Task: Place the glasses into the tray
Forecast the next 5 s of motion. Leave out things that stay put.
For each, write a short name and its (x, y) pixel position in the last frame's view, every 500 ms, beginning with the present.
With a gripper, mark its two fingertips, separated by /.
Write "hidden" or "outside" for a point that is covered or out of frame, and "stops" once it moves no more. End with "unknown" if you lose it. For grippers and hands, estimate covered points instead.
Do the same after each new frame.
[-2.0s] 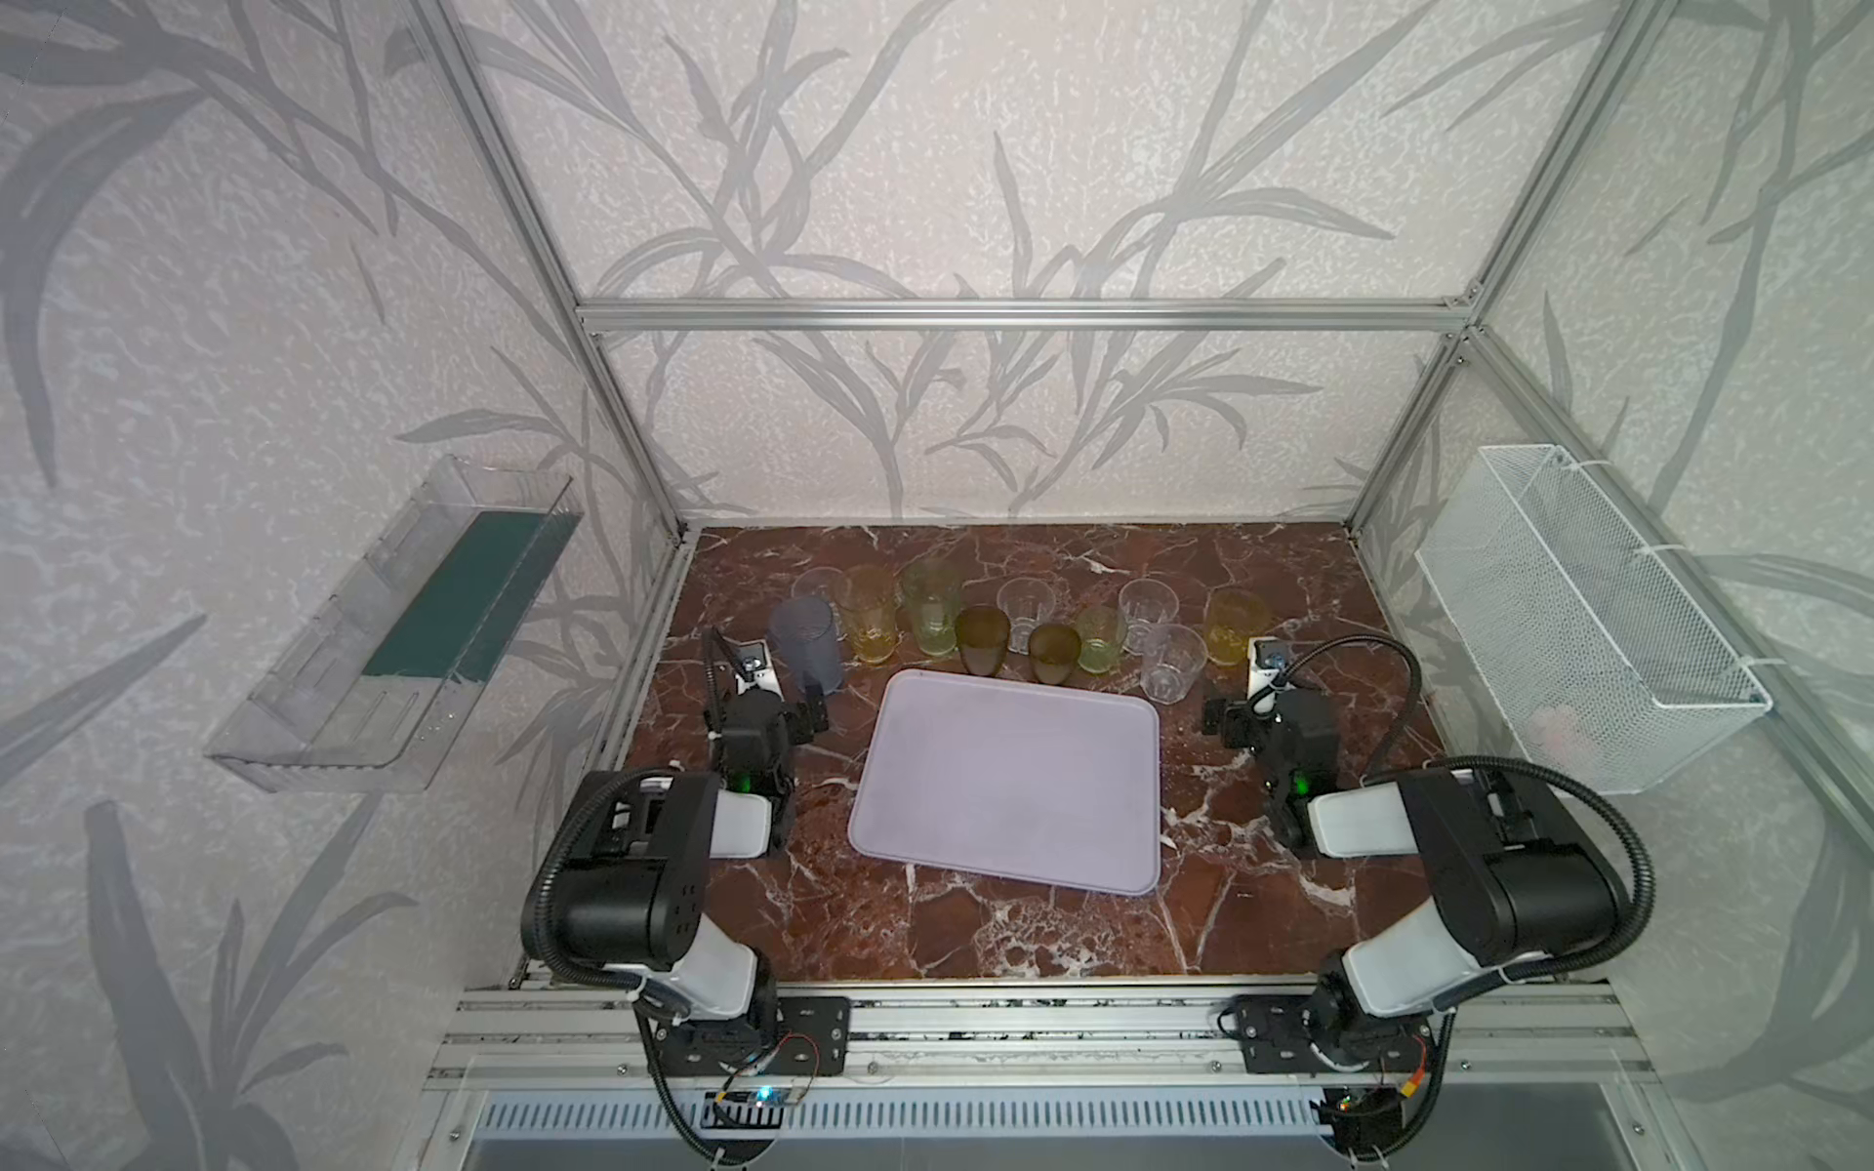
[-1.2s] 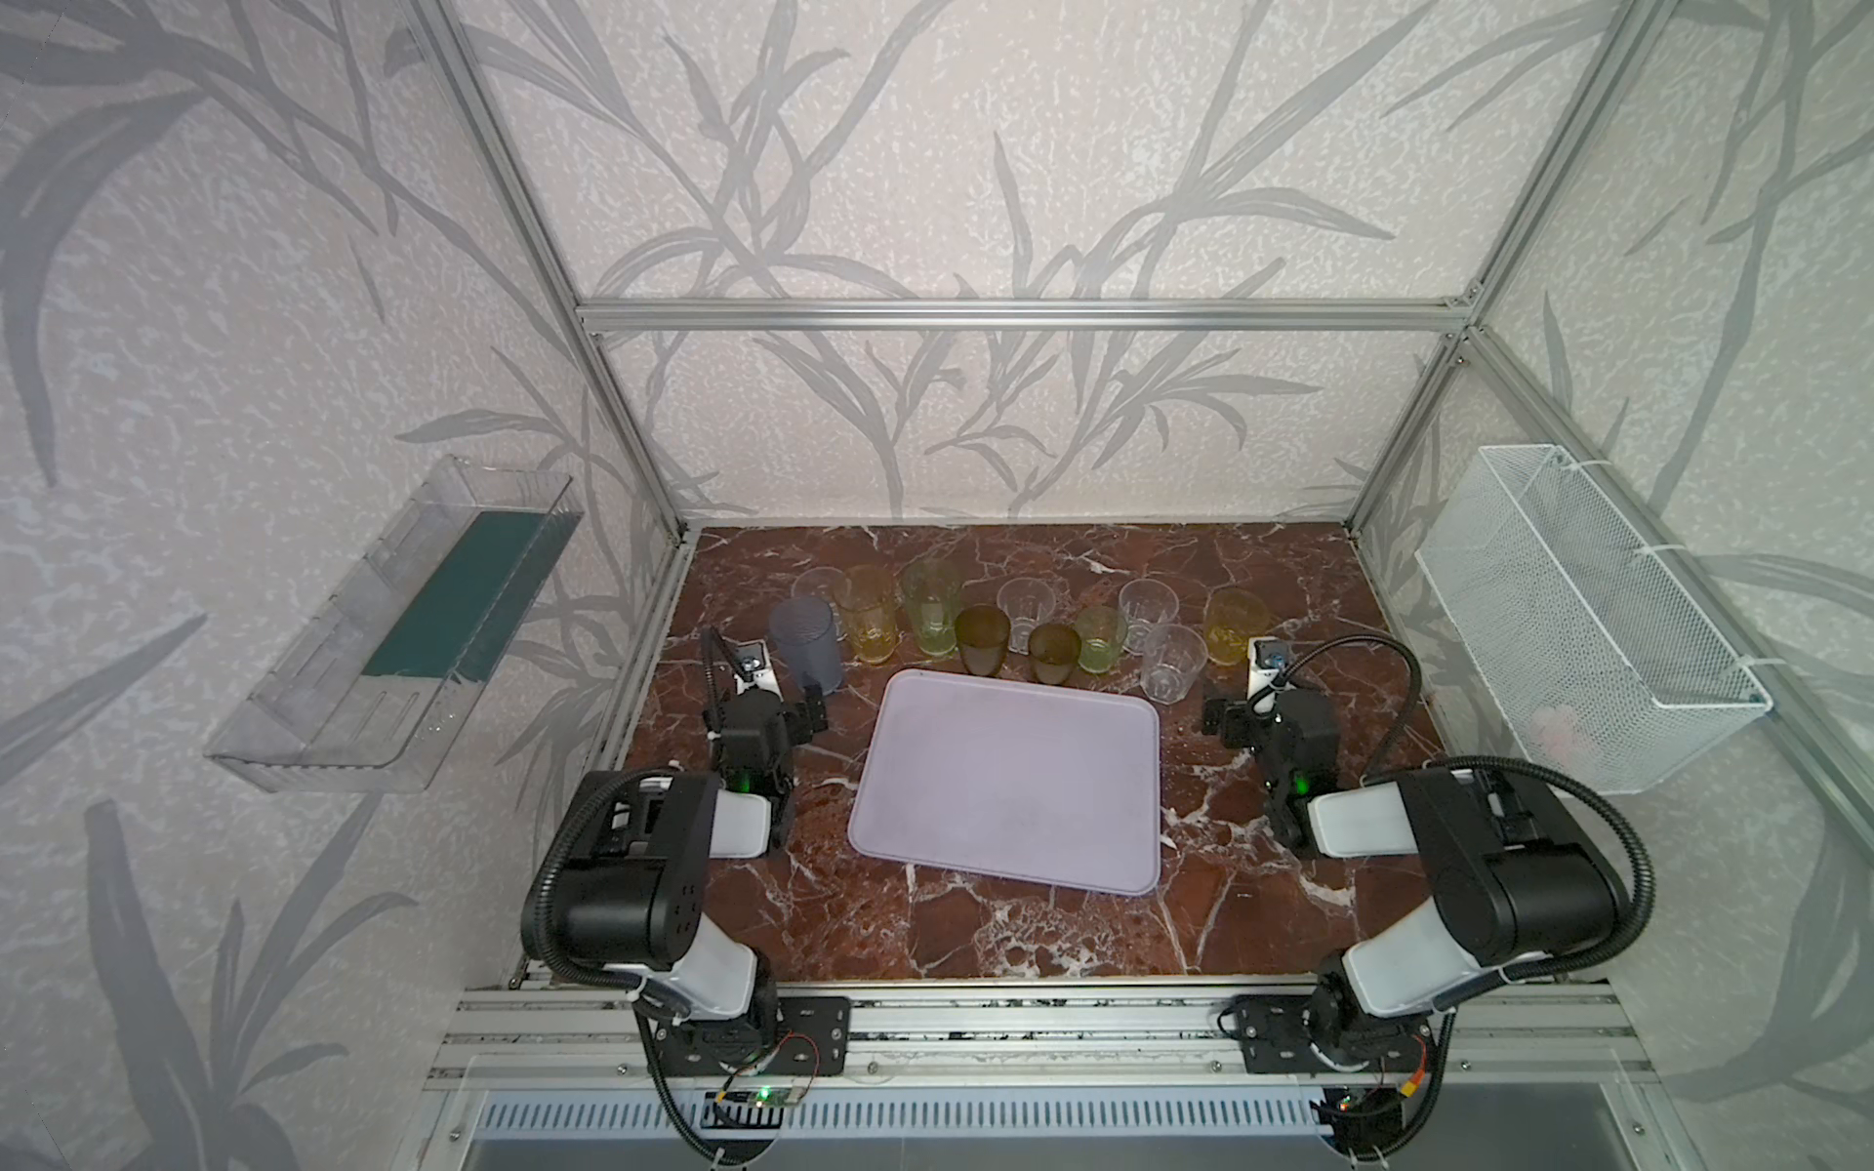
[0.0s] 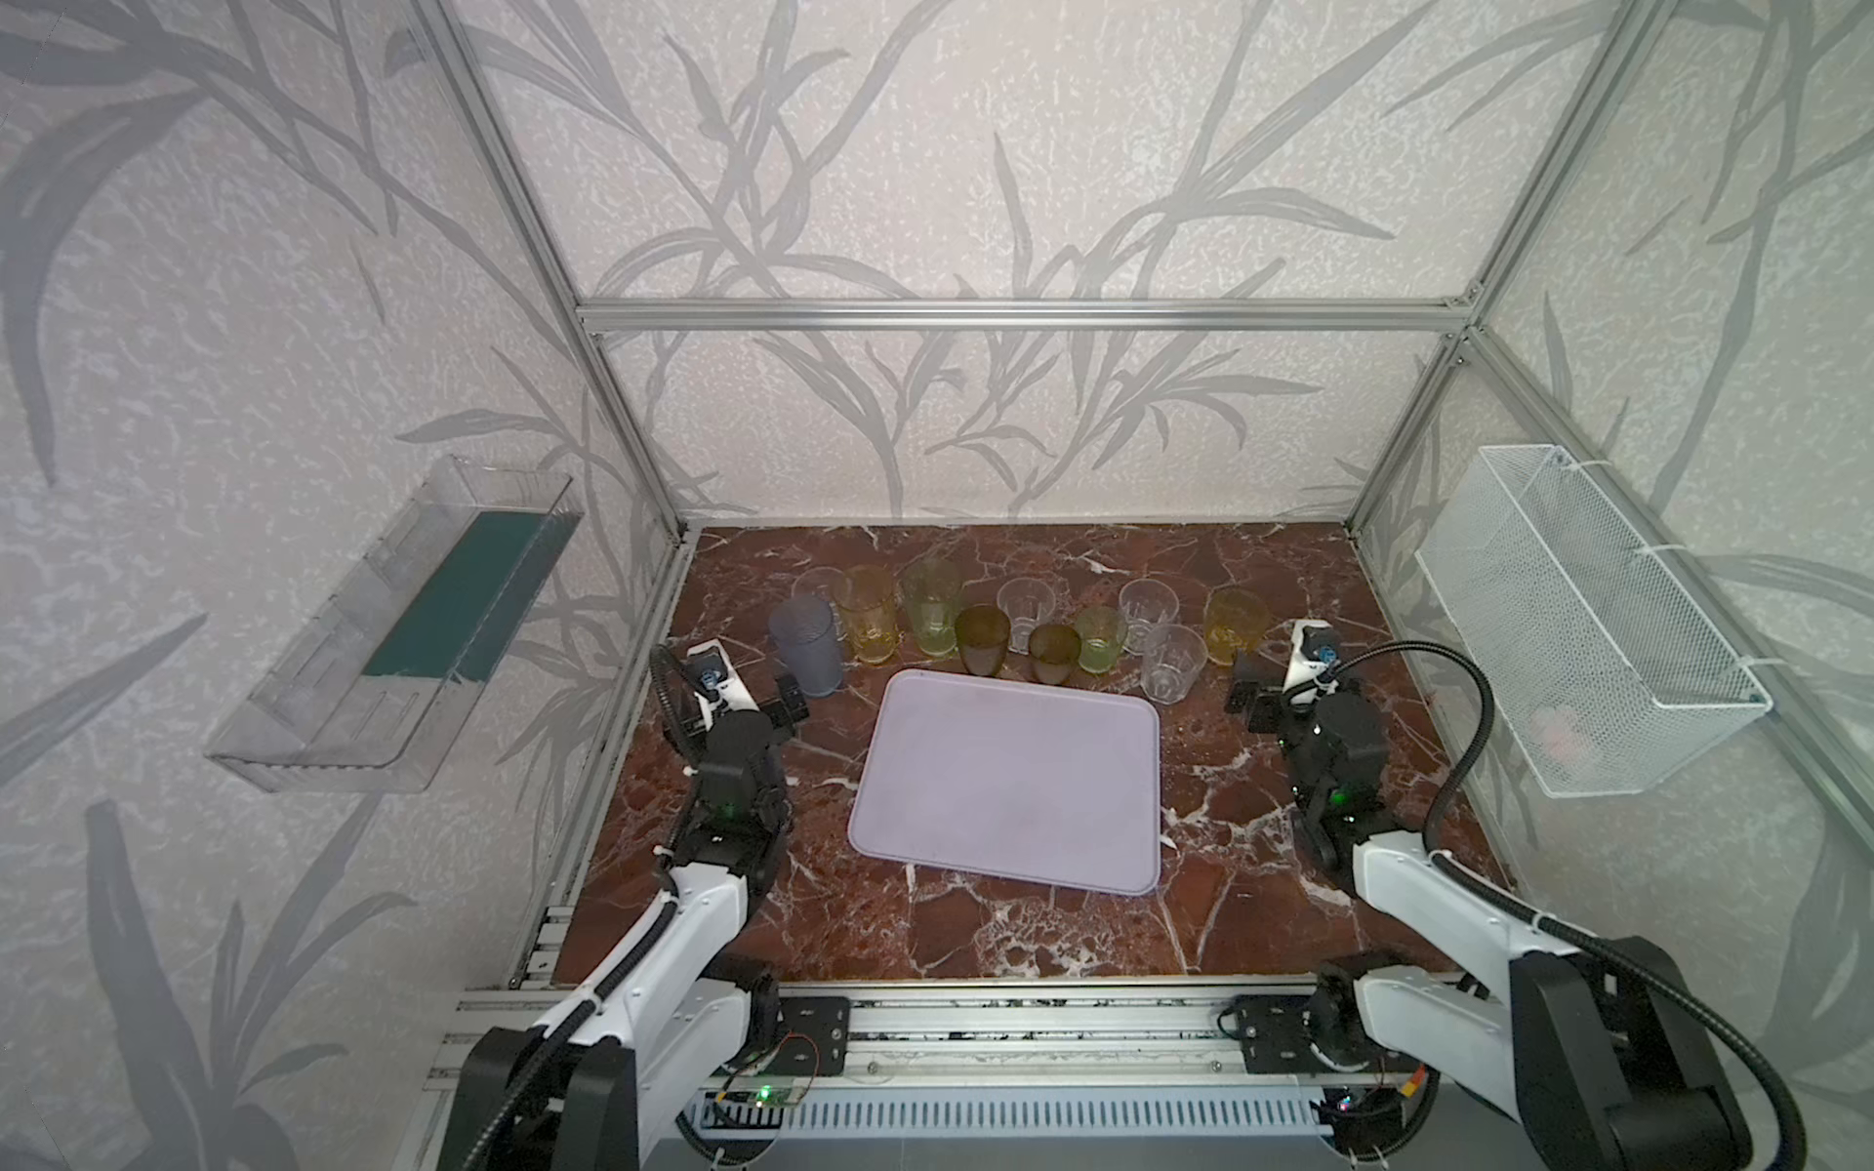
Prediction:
robot's left gripper: (688, 688)/(768, 658) (724, 698)/(804, 668) (836, 693)/(914, 688) (855, 692)/(931, 691) (859, 694)/(934, 693) (856, 692)/(931, 691) (848, 701)/(923, 698) stops
robot's right gripper: (1237, 650)/(1318, 653) (1213, 688)/(1284, 696) (1192, 718)/(1243, 731) (1192, 671)/(1229, 687) (1183, 664)/(1208, 674) (1188, 666)/(1207, 675) (1192, 665)/(1209, 672) (1194, 665)/(1206, 670) (1190, 673)/(1203, 678) (1200, 676)/(1206, 678) (1224, 695)/(1231, 697)

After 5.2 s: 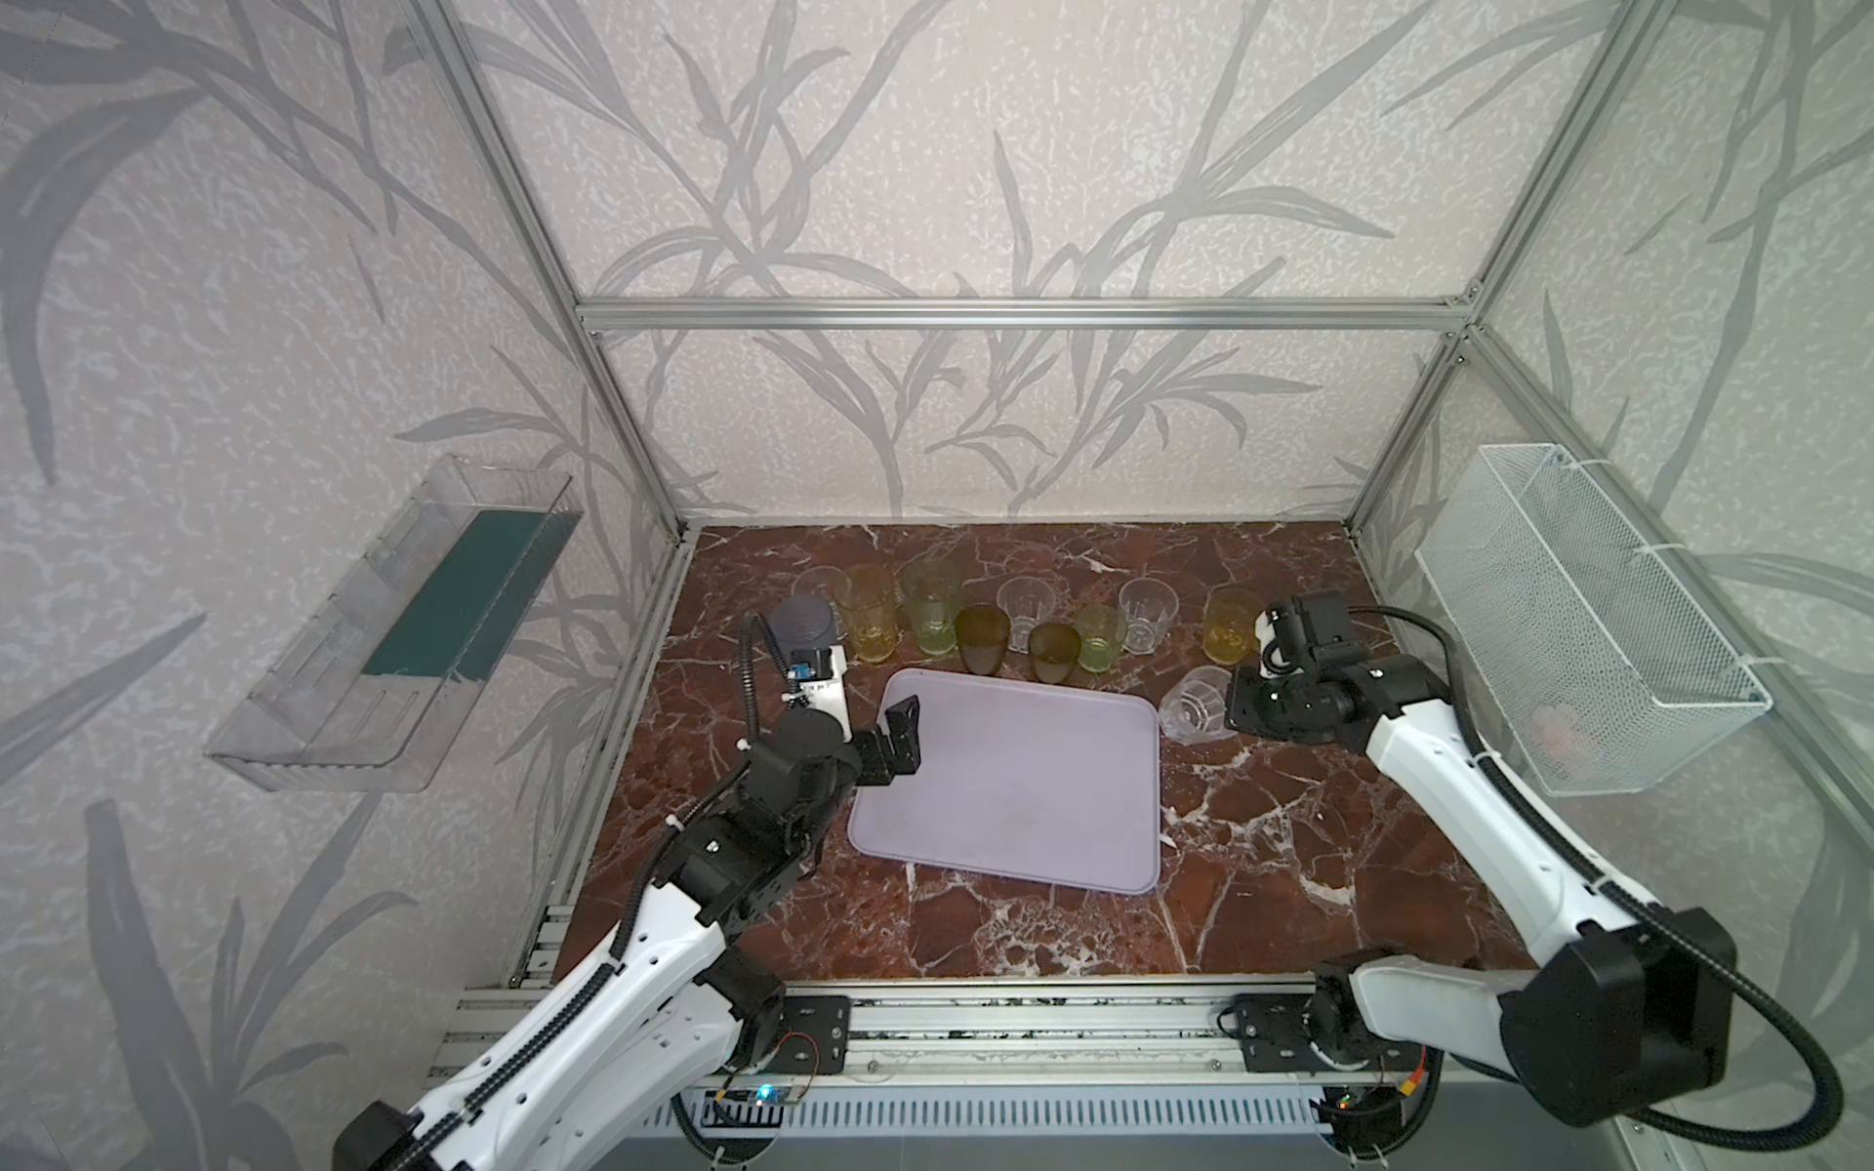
clear faceted glass: (1198, 706) (1189, 788) (1154, 832) (1133, 834) stops
robot's left gripper: (841, 707)/(917, 703) (837, 716)/(914, 712) (834, 717)/(910, 713) (832, 717)/(908, 712) (813, 708)/(892, 698) (777, 701)/(858, 686) (767, 701)/(849, 685) (779, 704)/(857, 688) (803, 685)/(879, 670) (837, 679)/(910, 668) (857, 683)/(926, 672)
robot's right gripper: (1229, 711)/(1236, 713) (1216, 783)/(1224, 782) (1184, 841)/(1191, 840) (1156, 831)/(1164, 831) (1105, 790)/(1183, 779) (1136, 737)/(1214, 719) (1135, 726)/(1212, 708) (1139, 713)/(1215, 704) (1129, 683)/(1204, 682) (1154, 646)/(1221, 652) (1182, 653)/(1229, 655)

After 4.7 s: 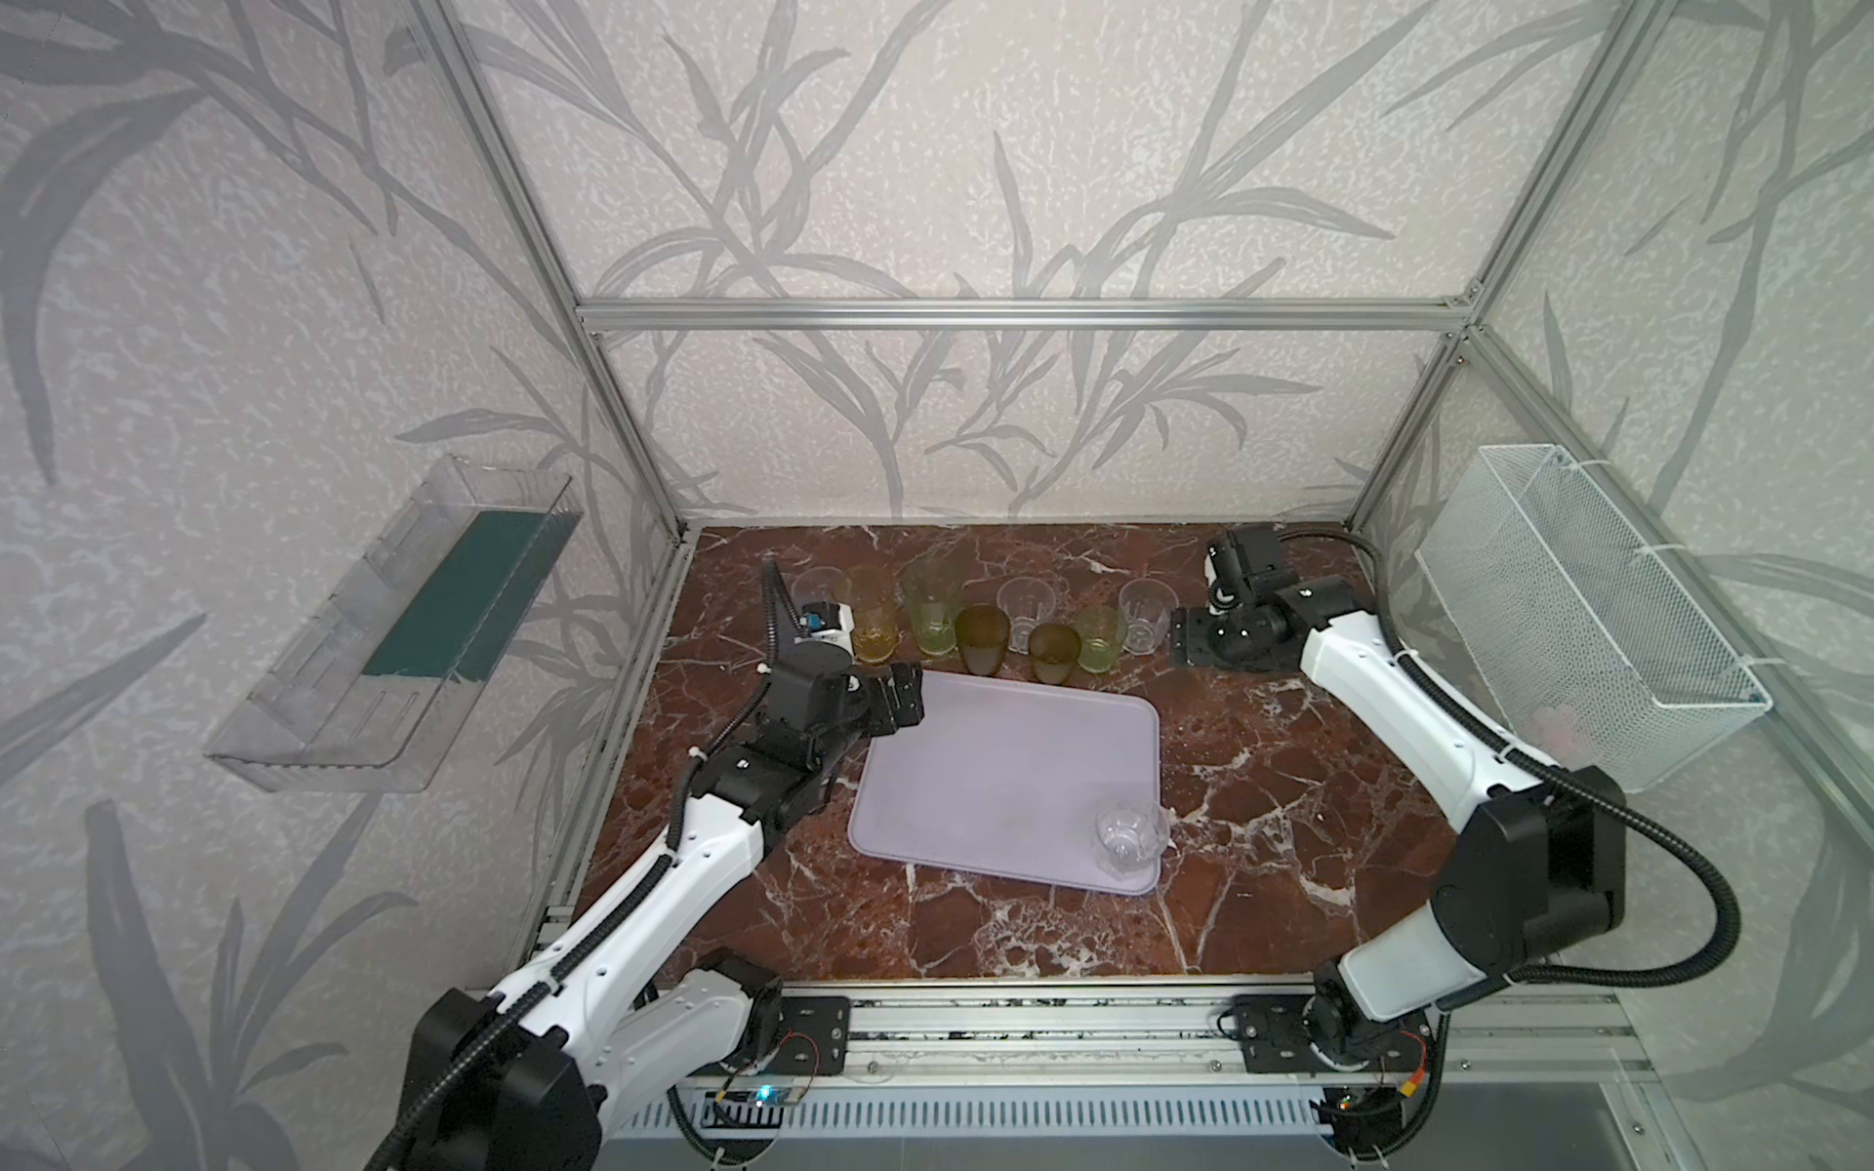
short yellow glass: (1233, 626) (1233, 626) (1233, 626) (1233, 628) (1233, 629) (1236, 635) (1239, 638) (1240, 638) (1253, 645) (1258, 658) (1243, 676)
robot's right gripper: (1173, 645)/(1234, 650) (1182, 651)/(1220, 652) (1189, 627)/(1221, 626) (1203, 626)/(1228, 624) (1203, 625)/(1222, 624) (1203, 618)/(1216, 617) (1208, 617)/(1220, 616) (1209, 623)/(1231, 622) (1219, 637)/(1225, 636) (1225, 651)/(1231, 650) (1220, 665)/(1227, 665)

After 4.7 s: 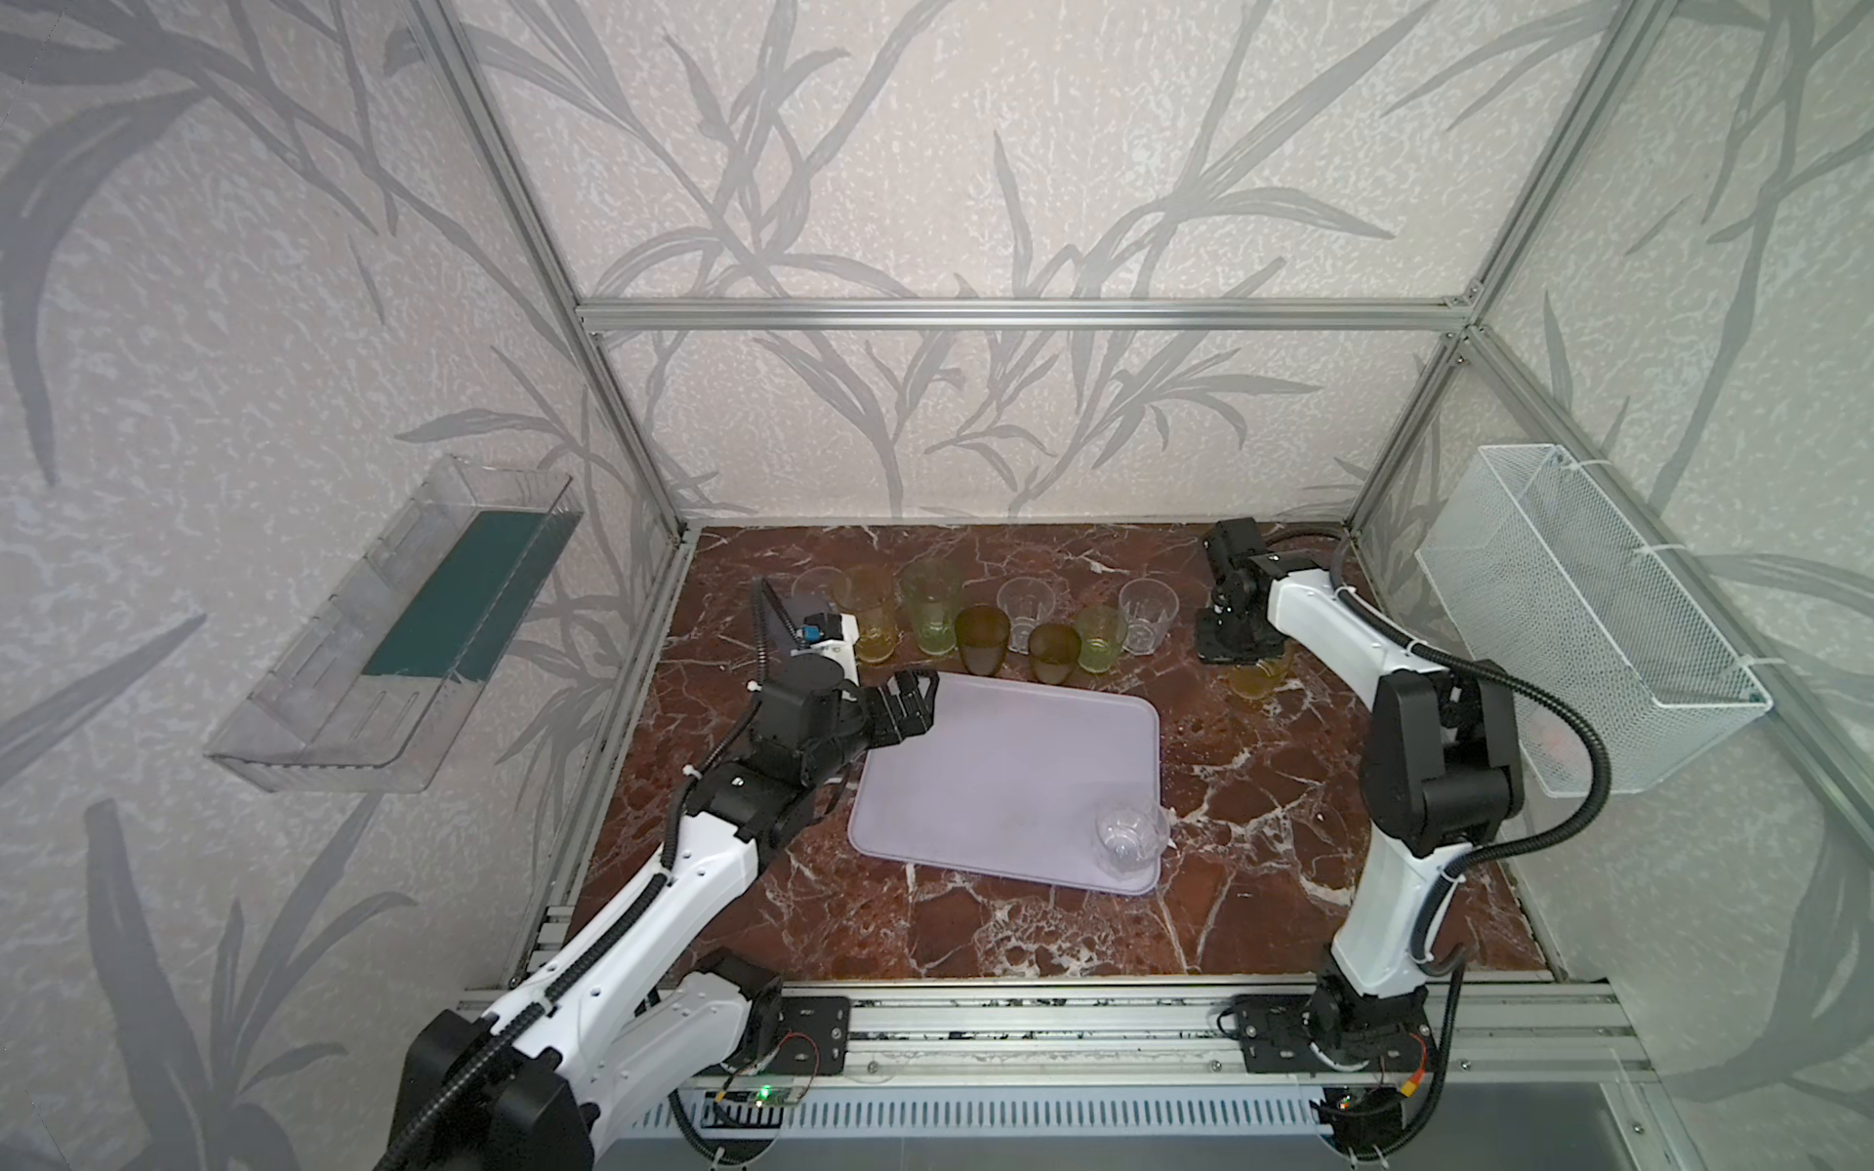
short yellow glass: (1256, 662) (1234, 685) (1207, 714) (1172, 742) (1145, 754) (1135, 758) stops
robot's left gripper: (870, 691)/(934, 676) (867, 695)/(931, 681) (875, 703)/(938, 688) (870, 702)/(935, 688) (870, 703)/(935, 688) (866, 703)/(931, 689) (855, 694)/(922, 677) (875, 672)/(944, 655) (937, 646)/(1002, 640) (975, 633)/(1022, 634) (986, 626)/(1016, 631)
robot's right gripper: (1225, 655)/(1230, 655) (1214, 675)/(1220, 675) (1165, 708)/(1171, 707) (1132, 746)/(1138, 745) (1108, 770)/(1114, 768) (1095, 767)/(1117, 761) (1071, 738)/(1143, 719) (1090, 763)/(1154, 742) (1115, 789)/(1176, 768) (1131, 805)/(1189, 788) (1131, 809)/(1190, 795)

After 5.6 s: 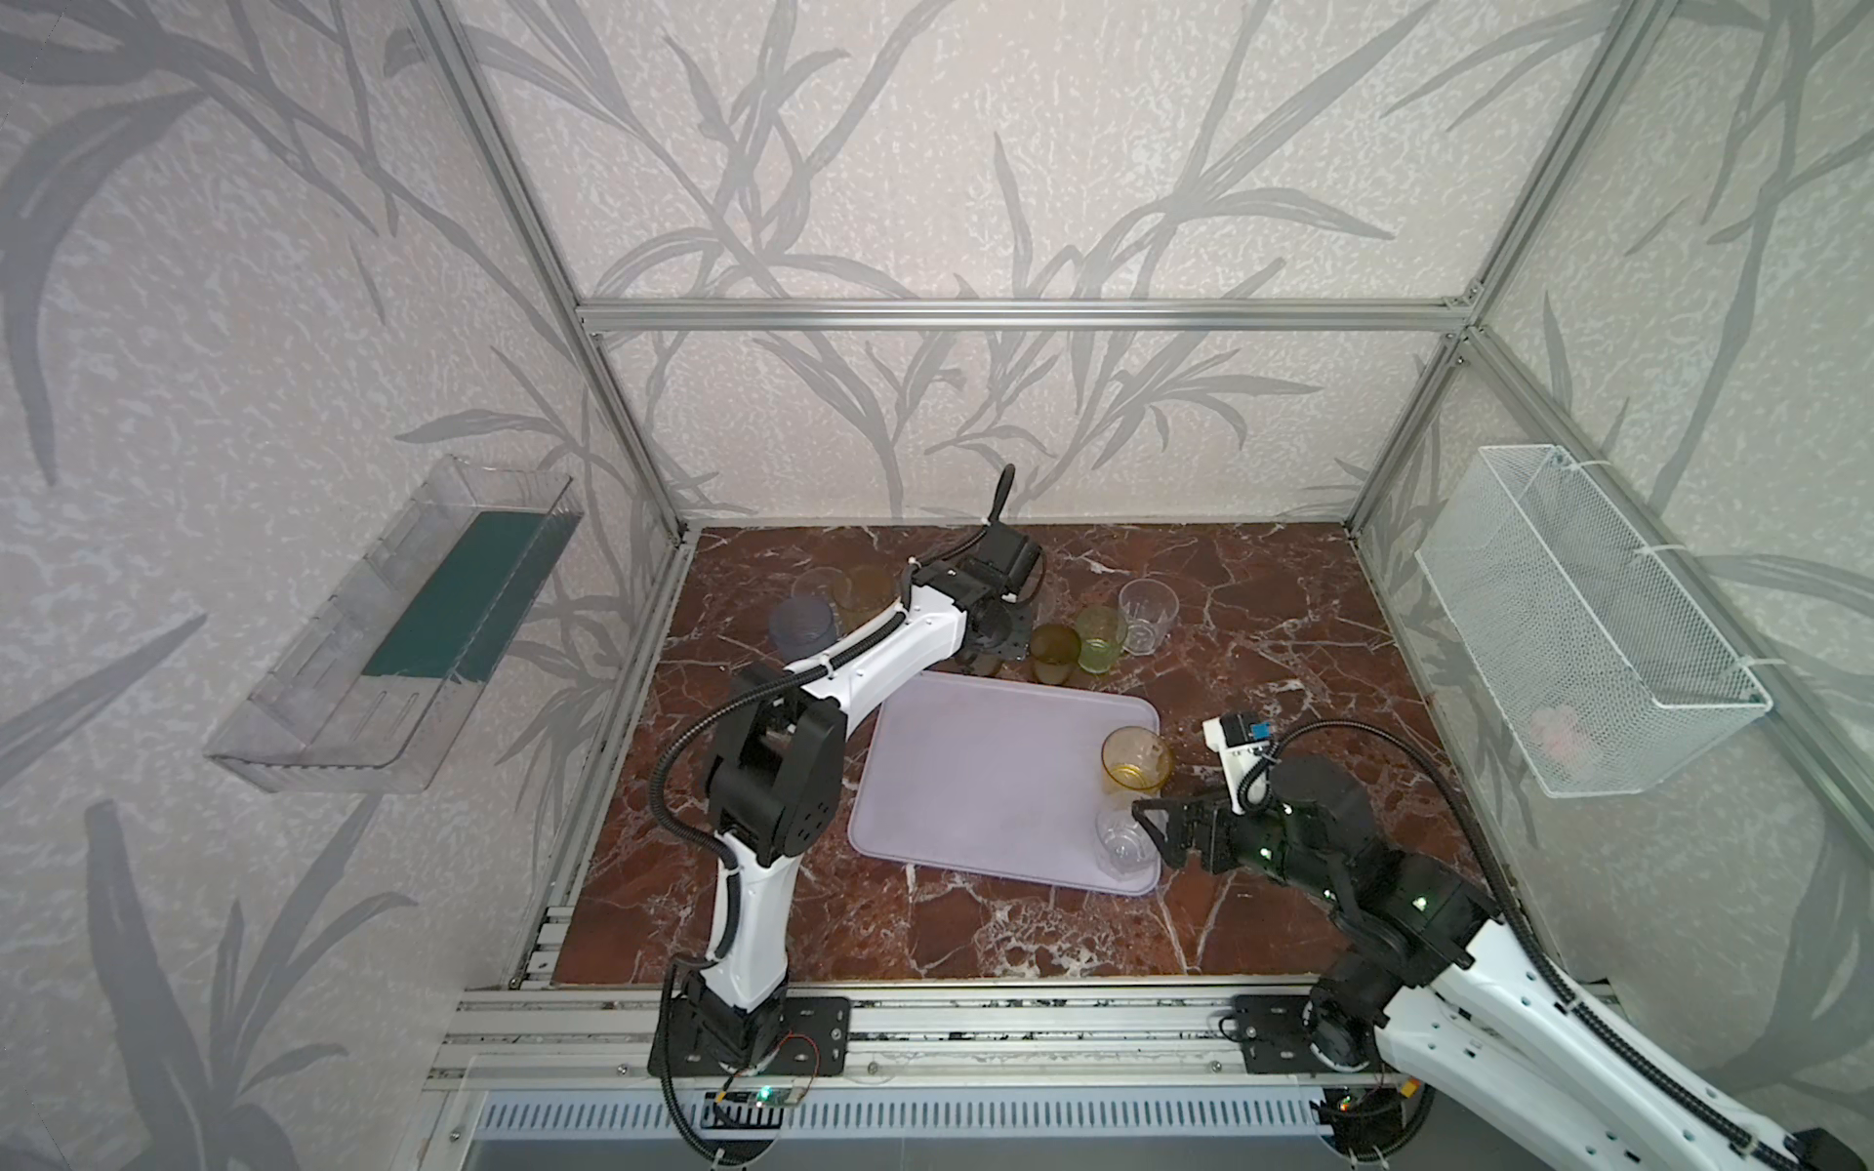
dark amber glass: (981, 641) (981, 641) (981, 641) (981, 641) hidden hidden hidden hidden hidden (1038, 813) (1057, 820)
robot's left gripper: (993, 634)/(1012, 638) (998, 636)/(1015, 640) (1001, 642)/(1008, 644) (1002, 644)/(1004, 645) (1003, 637)/(1004, 638) (989, 662)/(991, 663) (1002, 736)/(1003, 737) (1026, 786)/(1028, 787) (1045, 807)/(1047, 808) (1063, 824)/(1065, 825) (1085, 831)/(1087, 833)

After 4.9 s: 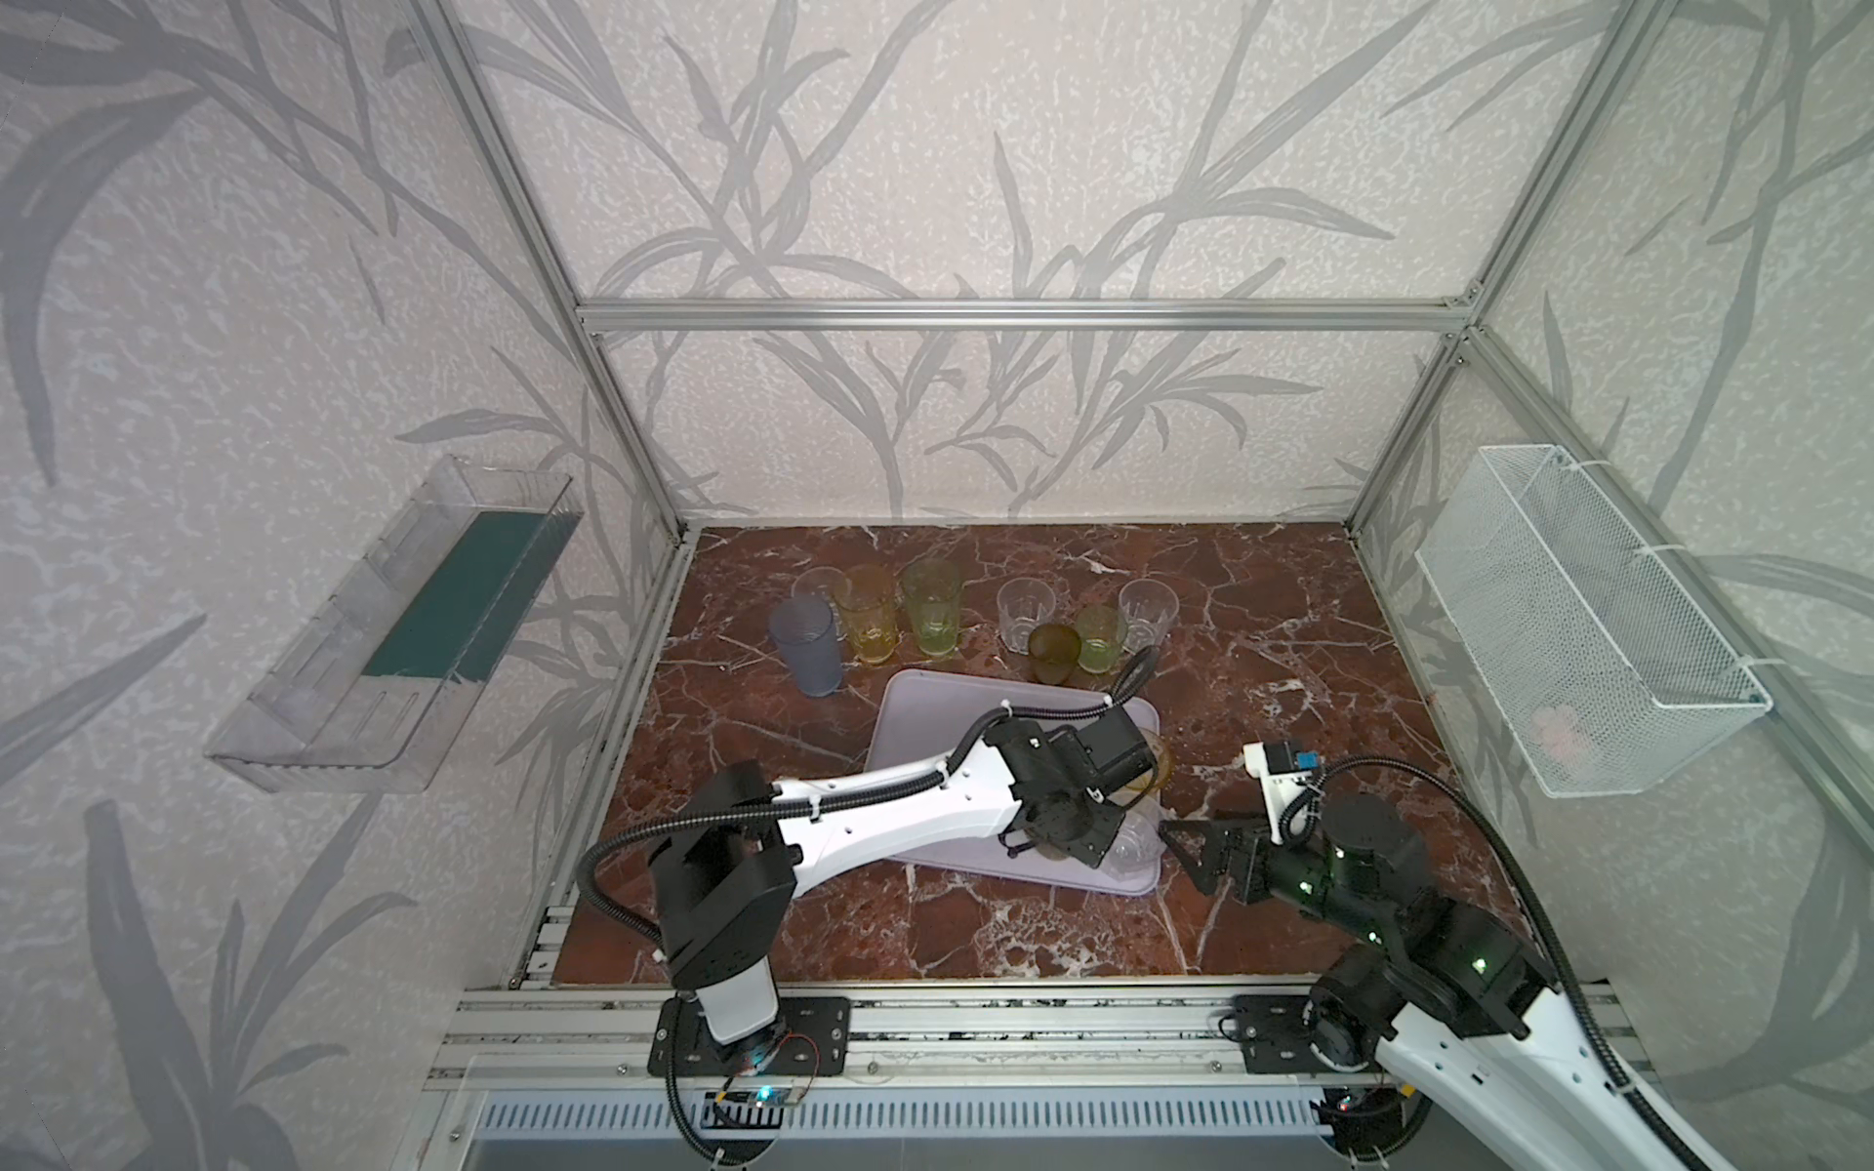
robot's left gripper: (1084, 831)/(1085, 833) (1079, 829)/(1092, 837) (1056, 799)/(1111, 831) (998, 756)/(1076, 796) (937, 716)/(1011, 739) (924, 705)/(997, 725) stops
robot's right gripper: (1160, 828)/(1213, 819) (1160, 827)/(1214, 818) (1160, 827)/(1214, 820) (1155, 805)/(1215, 810) (1111, 697)/(1177, 702) (1125, 600)/(1174, 604) (1154, 602)/(1184, 606) (1169, 602)/(1188, 605) (1166, 611)/(1183, 614) (1171, 612)/(1180, 613) (1182, 612)/(1188, 613)

